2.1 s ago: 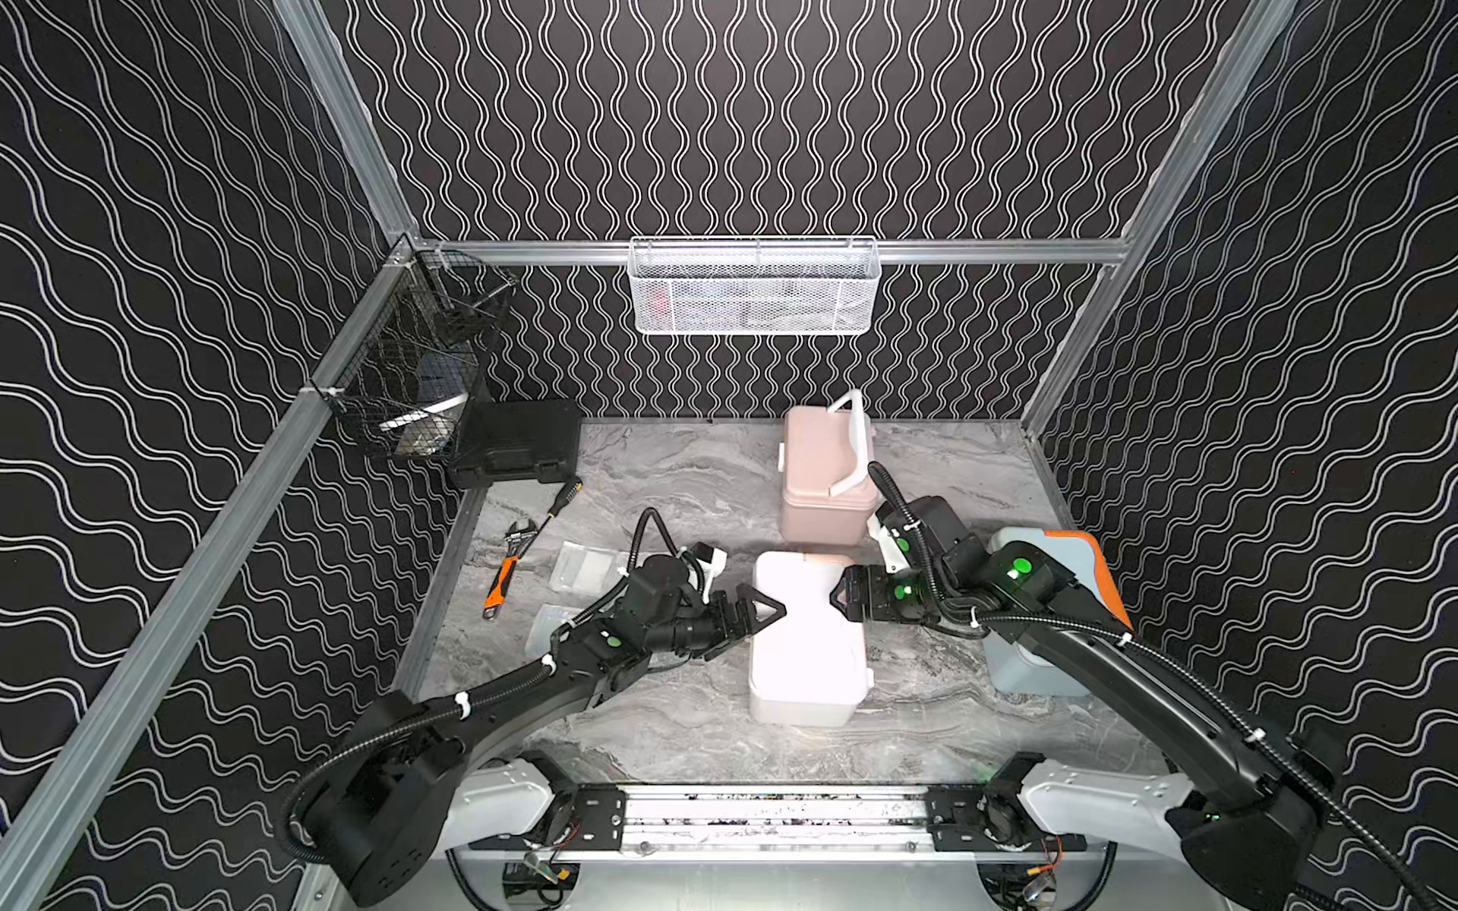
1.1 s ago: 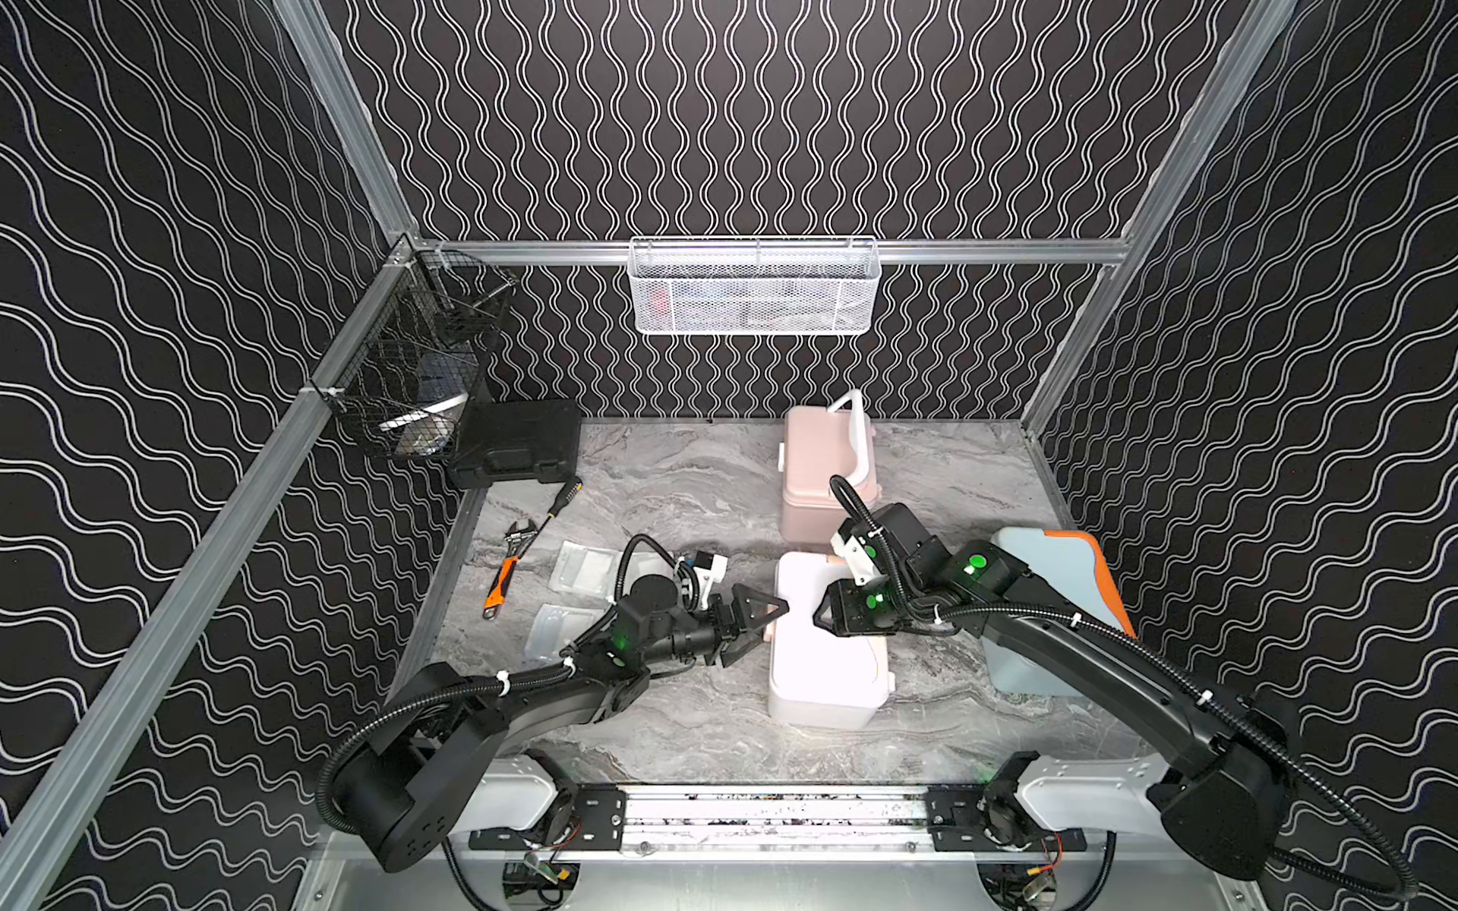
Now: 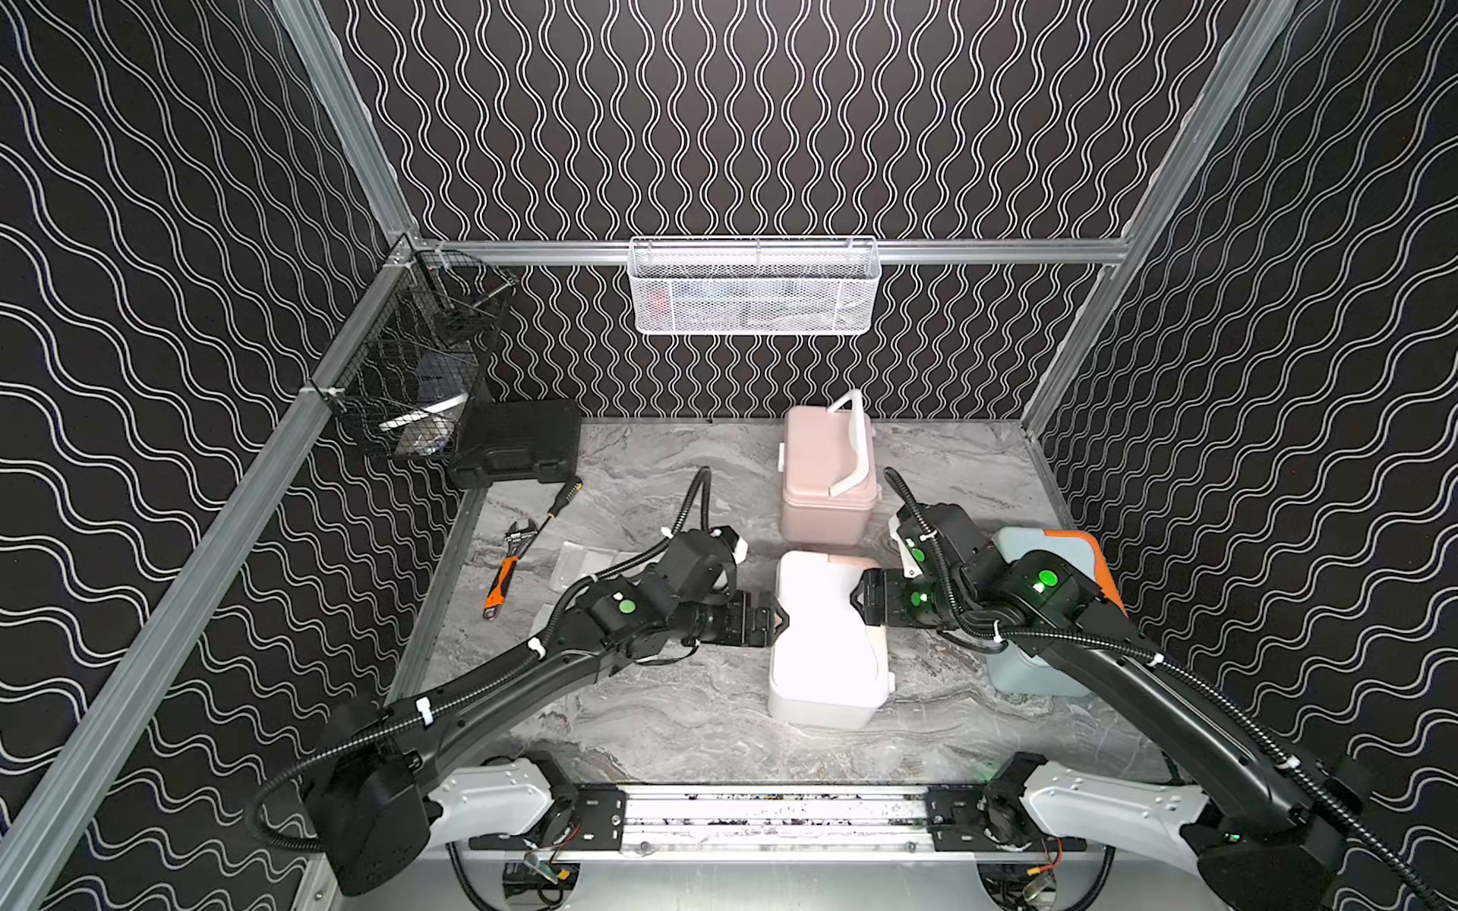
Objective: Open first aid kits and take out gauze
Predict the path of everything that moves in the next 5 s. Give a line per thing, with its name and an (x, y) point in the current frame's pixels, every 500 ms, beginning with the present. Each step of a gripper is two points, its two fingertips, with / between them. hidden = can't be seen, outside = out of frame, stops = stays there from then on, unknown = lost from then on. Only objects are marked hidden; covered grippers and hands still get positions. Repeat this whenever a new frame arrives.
white first aid kit: (829, 640) (822, 640) (816, 638) (814, 638) (813, 638) (803, 631) stops
robot's left gripper: (735, 620)/(789, 623) (723, 623)/(781, 632) (723, 614)/(780, 619) (716, 602)/(771, 604) (684, 597)/(739, 594) (659, 588)/(715, 583) (695, 570)/(747, 568) (717, 576)/(768, 574) (724, 583)/(775, 580) (742, 594)/(792, 593) (727, 610)/(779, 609)
robot's right gripper: (853, 598)/(902, 601) (854, 622)/(901, 626) (846, 625)/(892, 630) (840, 622)/(884, 628) (838, 618)/(881, 624) (817, 569)/(860, 576) (845, 440)/(860, 451) (862, 447)/(873, 459) (853, 441)/(870, 456) (832, 572)/(860, 581) (833, 603)/(862, 610)

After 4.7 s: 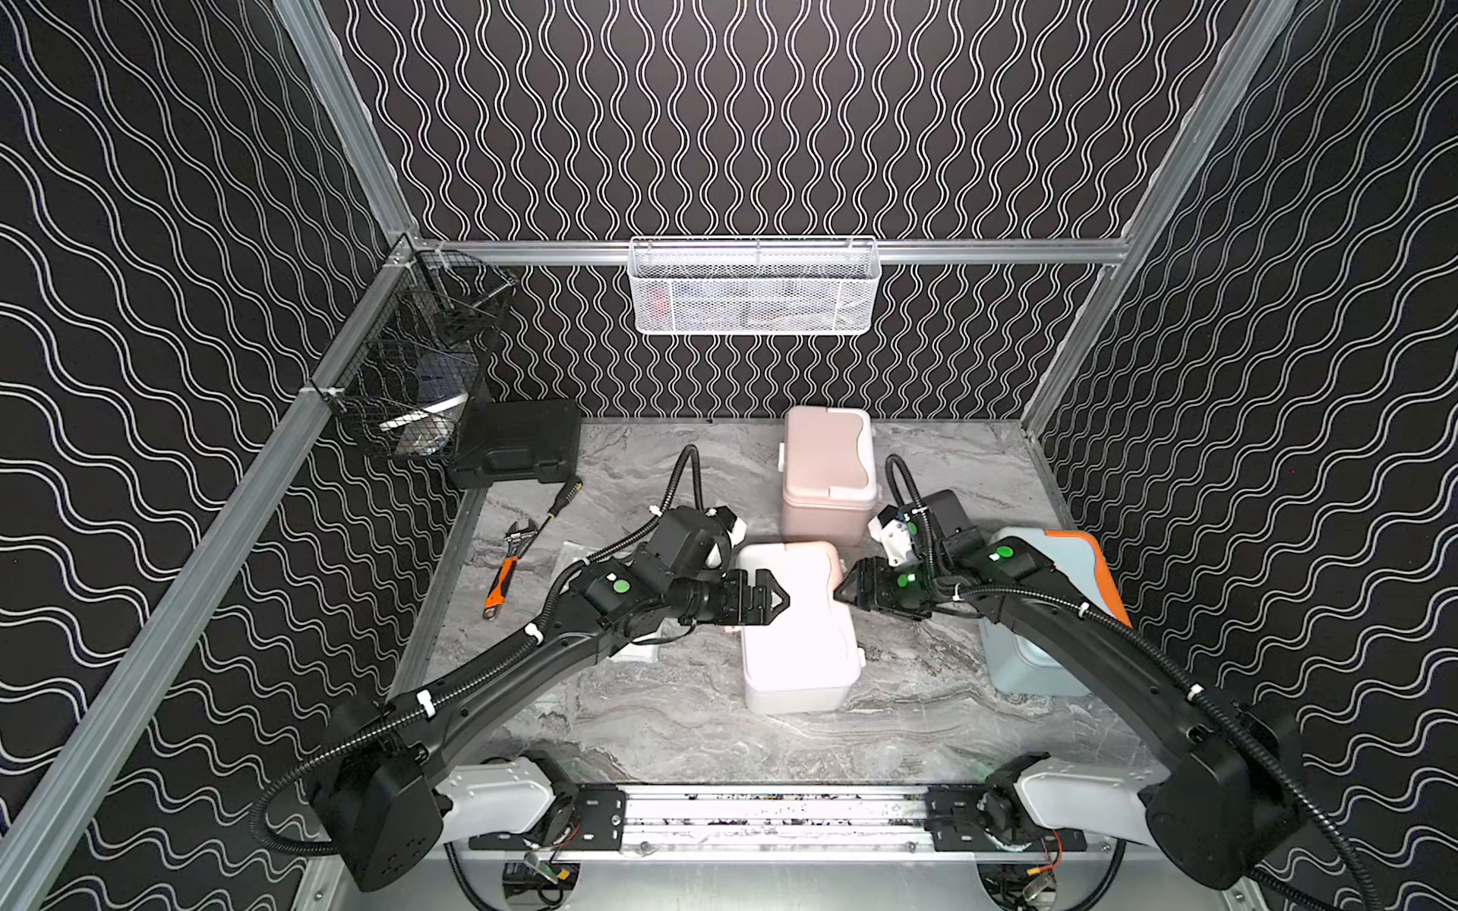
white first aid kit: (797, 626) (800, 626) (806, 626) (806, 624) (802, 618) (812, 614) (836, 618) (850, 619) stops
robot's left gripper: (738, 603)/(789, 602) (731, 615)/(782, 613) (745, 611)/(793, 606) (749, 612)/(794, 601) (770, 581)/(802, 561) (834, 561)/(869, 544) (920, 564)/(965, 554) (886, 575)/(937, 570) (826, 562)/(887, 571) (812, 574)/(848, 584) (825, 577)/(830, 578)
robot's right gripper: (836, 595)/(866, 603) (831, 603)/(861, 611) (831, 606)/(861, 613) (826, 609)/(856, 617) (818, 586)/(857, 600) (869, 544)/(915, 561) (930, 542)/(984, 564) (913, 563)/(968, 583) stops

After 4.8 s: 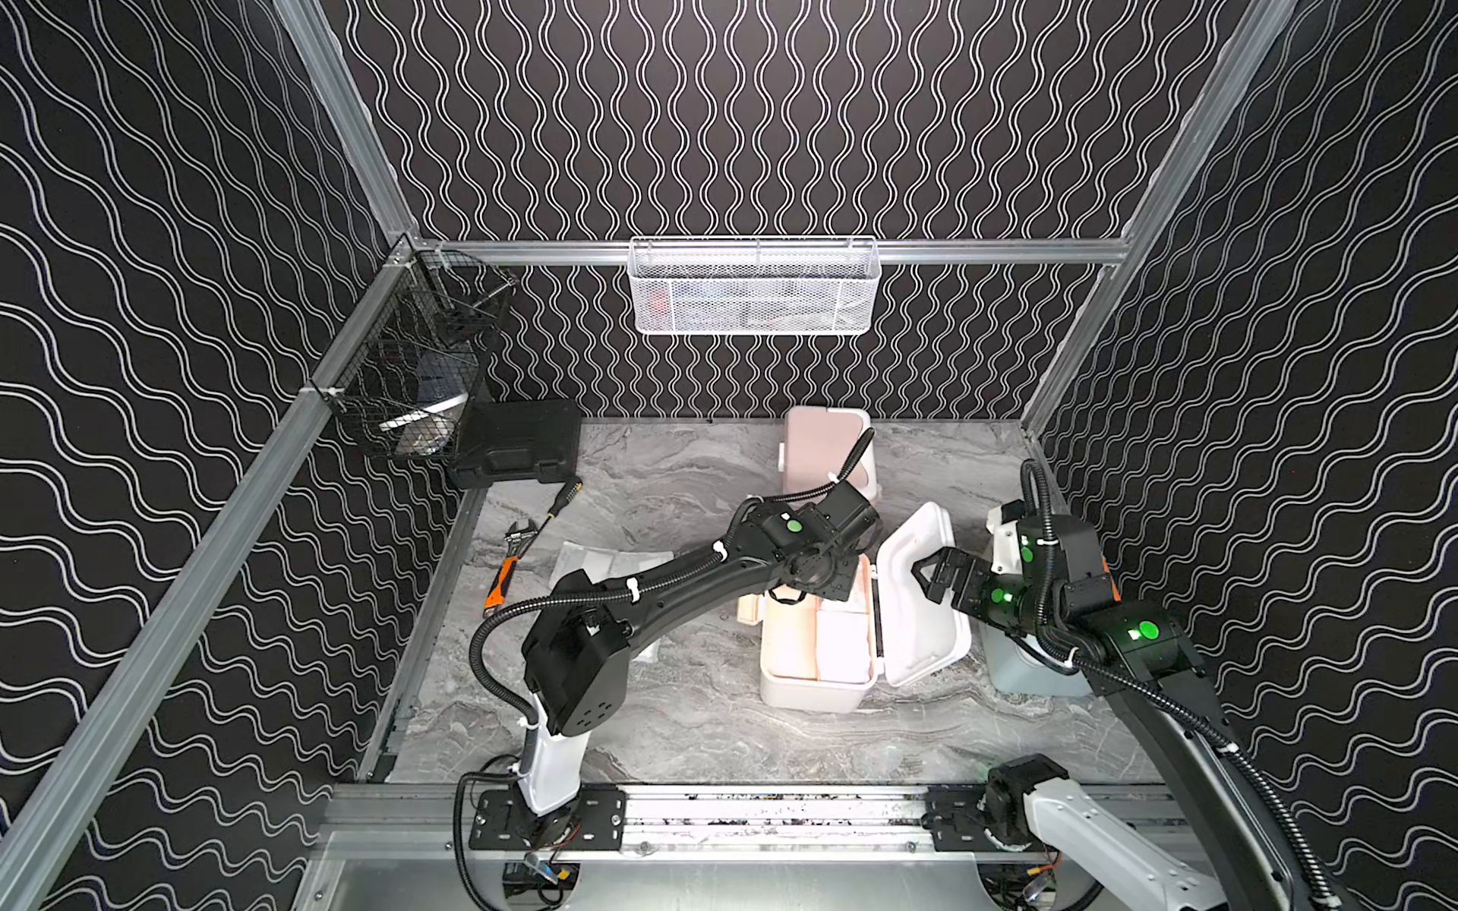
white gauze packet: (843, 588) (829, 566) (774, 547) (699, 554) (696, 576) stops
robot's left gripper: (821, 576)/(836, 581) (826, 564)/(828, 564) (752, 519)/(754, 519) (677, 540)/(678, 539) (675, 559)/(676, 559) (676, 555)/(688, 552) (668, 537)/(718, 532) (744, 575)/(796, 587) (772, 613)/(812, 624) (790, 625)/(812, 632) (802, 632)/(805, 633)

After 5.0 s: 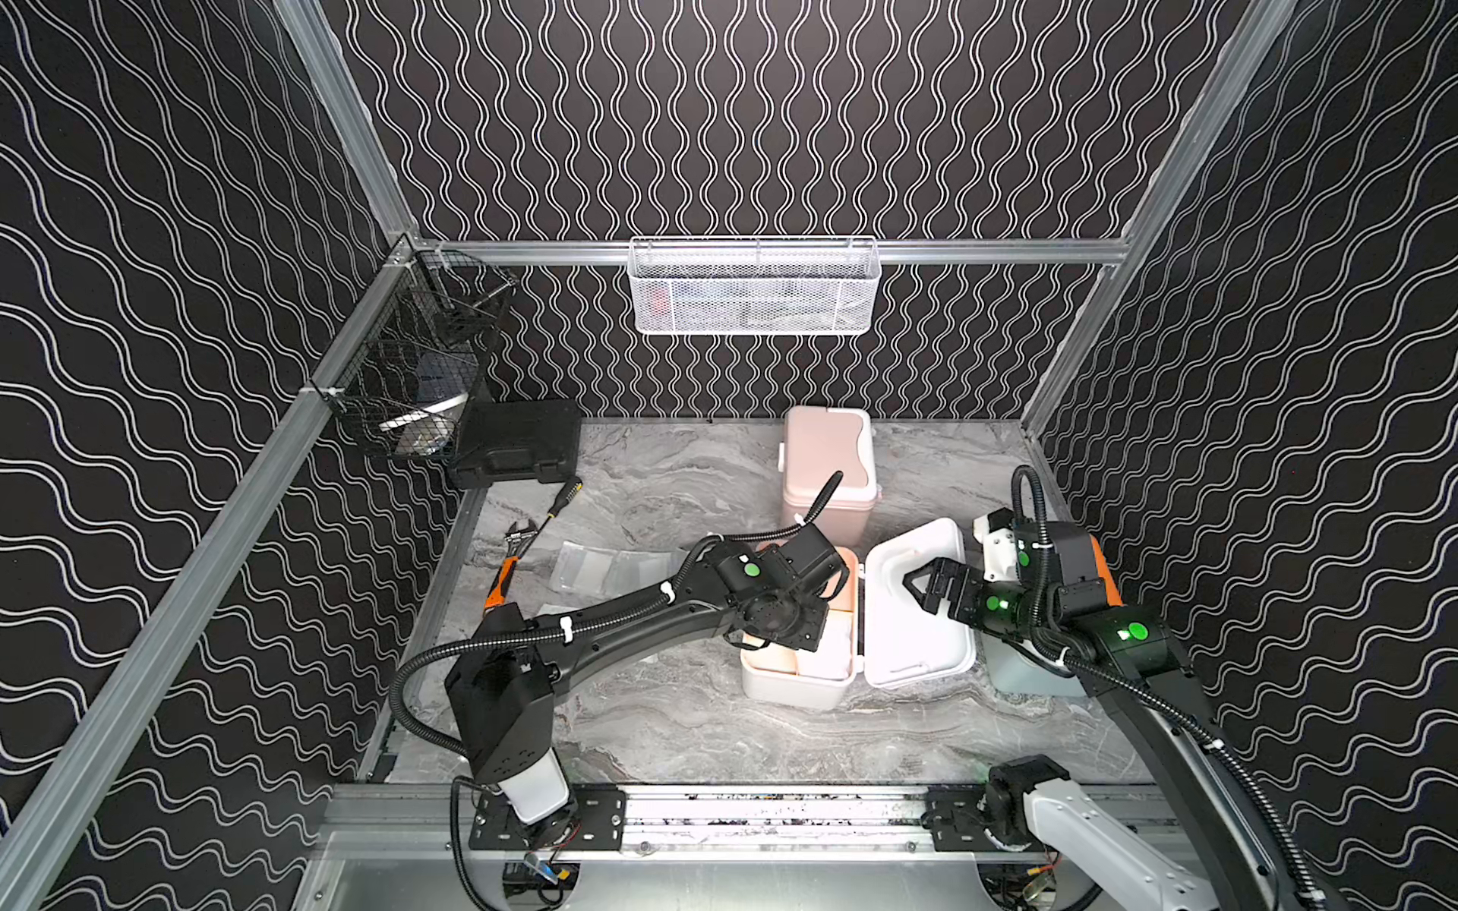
white gauze packet: (825, 642) (821, 633) (815, 607) (729, 601) (698, 621) (688, 636) (686, 638) (684, 638) (684, 638) (684, 638) hidden
robot's left gripper: (802, 632)/(805, 633) (810, 614)/(812, 615) (807, 594)/(808, 594) (705, 567)/(707, 567) (672, 618)/(674, 617) (673, 614)/(674, 614) (667, 619)/(671, 618) (641, 606)/(686, 598) (644, 587)/(698, 579) (697, 618)/(748, 618) (731, 650)/(781, 656)
robot's right gripper: (906, 579)/(957, 600) (903, 583)/(954, 604) (904, 585)/(955, 605) (907, 582)/(960, 603) (910, 581)/(963, 602) (911, 581)/(965, 602) (912, 583)/(967, 604) (932, 574)/(992, 600) (946, 543)/(1009, 572) (856, 558)/(896, 566) (800, 576)/(832, 578)

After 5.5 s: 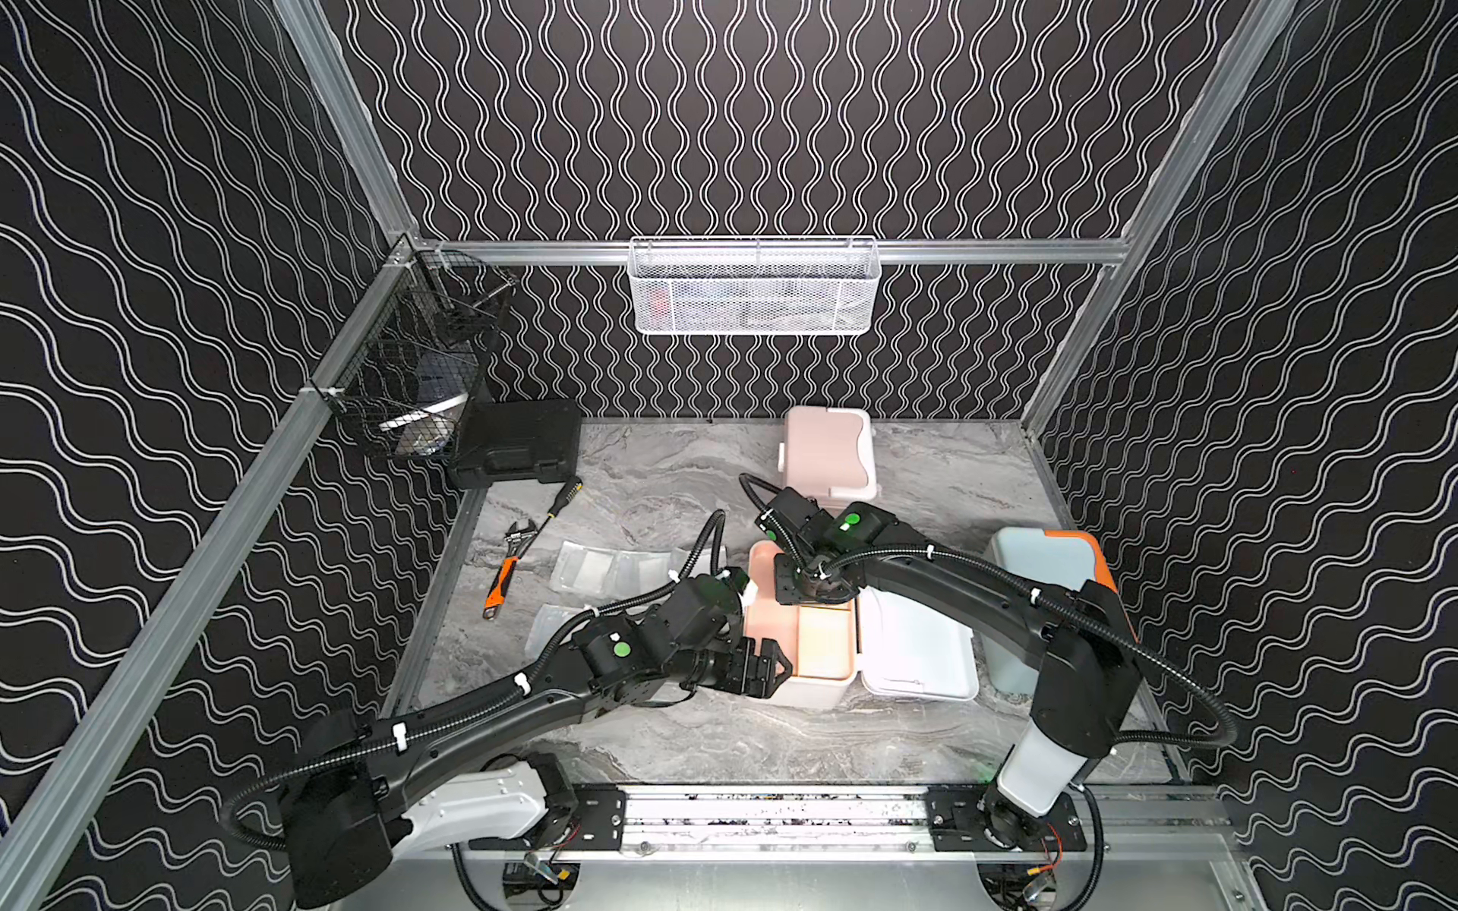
peach divided tray: (800, 610) (800, 613) (801, 614) (803, 615) (801, 611) (801, 603) (838, 574) (873, 568) (905, 569) (890, 574) (842, 581)
robot's left gripper: (741, 662)/(791, 672) (720, 661)/(772, 671) (723, 660)/(768, 669) (726, 659)/(768, 666) (724, 658)/(765, 665) (712, 651)/(753, 658) (684, 620)/(732, 632) (655, 586)/(711, 610) (688, 586)/(749, 607) (672, 600)/(728, 603) (669, 619)/(711, 603)
robot's right gripper: (785, 590)/(811, 591) (792, 594)/(800, 594) (794, 596)/(796, 596) (801, 593)/(803, 593) (795, 591)/(797, 590) (793, 579)/(795, 579) (836, 546)/(838, 546) (950, 533)/(952, 533) (957, 535)/(959, 535) (861, 549)/(863, 548) (813, 559)/(815, 559)

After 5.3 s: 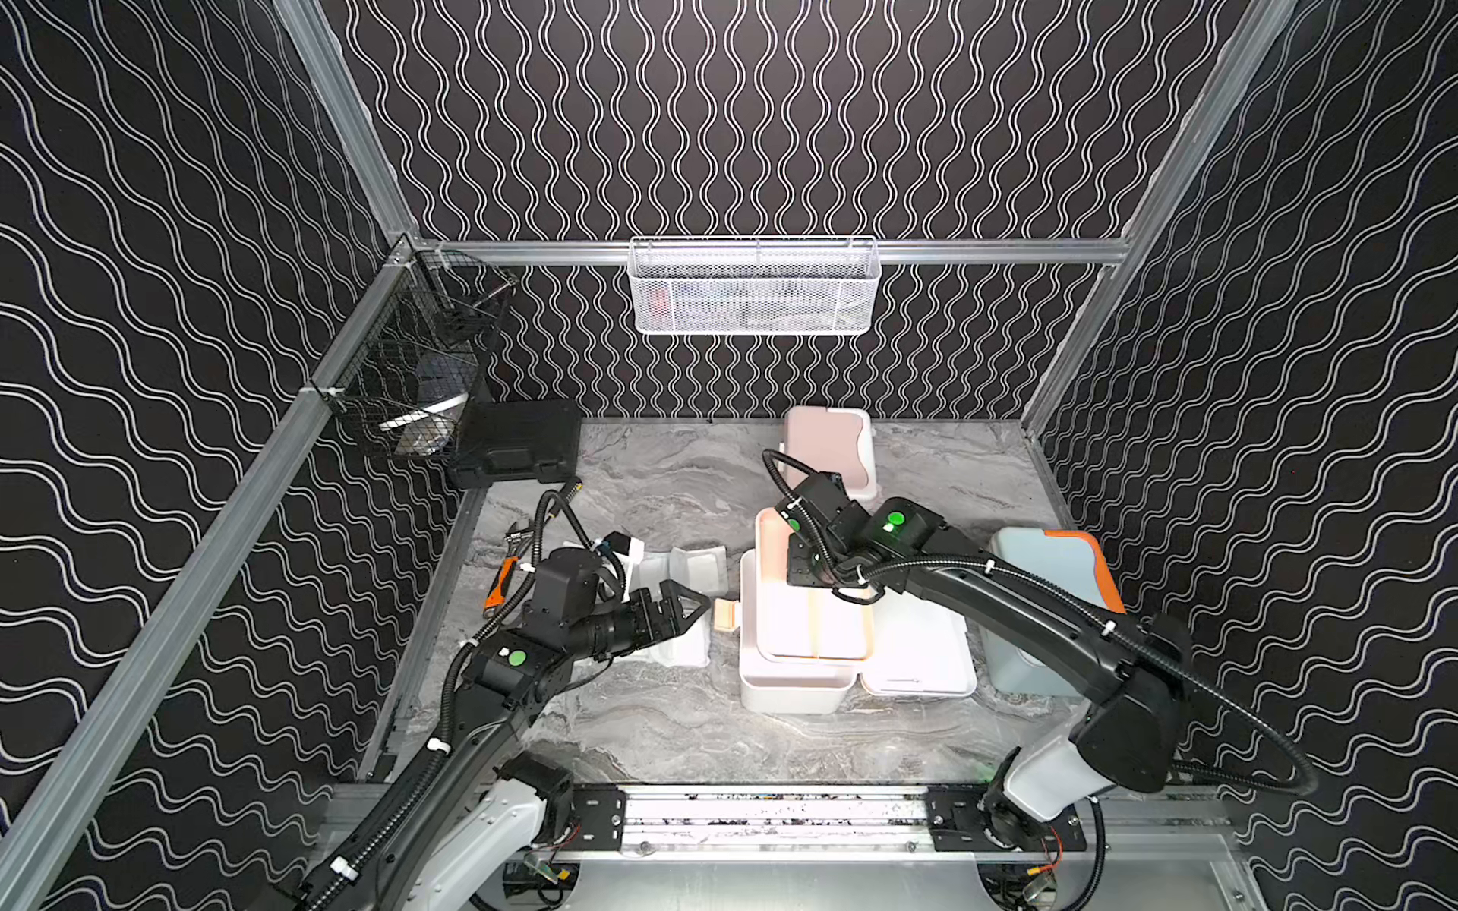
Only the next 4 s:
peach divided tray: (813, 585) (810, 594) (806, 602) (804, 610) (804, 617) stops
robot's left gripper: (668, 619)/(708, 603) (659, 619)/(701, 603) (659, 623)/(701, 608) (661, 621)/(702, 605) (661, 623)/(703, 606) (664, 610)/(706, 596) (738, 616)/(792, 623) (790, 615)/(850, 634) (778, 623)/(837, 641)
robot's right gripper: (808, 563)/(810, 564) (802, 573)/(804, 573) (798, 582)/(800, 582) (799, 591)/(801, 591) (798, 604)/(800, 604) (785, 590)/(819, 591) (858, 553)/(922, 570) (943, 571)/(1002, 608) (924, 592)/(973, 632)

